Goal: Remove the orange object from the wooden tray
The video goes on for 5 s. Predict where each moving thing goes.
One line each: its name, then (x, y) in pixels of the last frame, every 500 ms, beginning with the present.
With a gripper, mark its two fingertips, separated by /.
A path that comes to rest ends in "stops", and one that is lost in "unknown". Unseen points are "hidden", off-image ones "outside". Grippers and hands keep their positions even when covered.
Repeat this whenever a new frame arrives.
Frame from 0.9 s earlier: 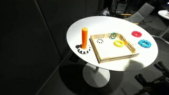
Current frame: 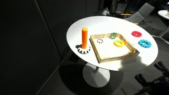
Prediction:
orange ring: (119, 43) (119, 43) (119, 43) (119, 43) (119, 43) (119, 43) (119, 43) (119, 43) (119, 43) (117, 41) (117, 34)
gripper: outside outside/(161, 11) (150, 25)/(137, 25) (141, 31)/(129, 32) (140, 32)/(128, 32) (131, 37)/(120, 37) (124, 39)/(114, 40) (121, 41)/(112, 42) (118, 43)/(110, 43) (114, 42)/(112, 42) (114, 33)/(113, 33)

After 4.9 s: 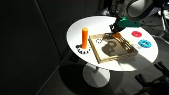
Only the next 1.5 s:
orange ring: (116, 35) (126, 31) (137, 37) (134, 40)
gripper: (114, 35)/(112, 35) (123, 31)/(122, 31) (136, 36)/(132, 36) (143, 37)/(132, 37)

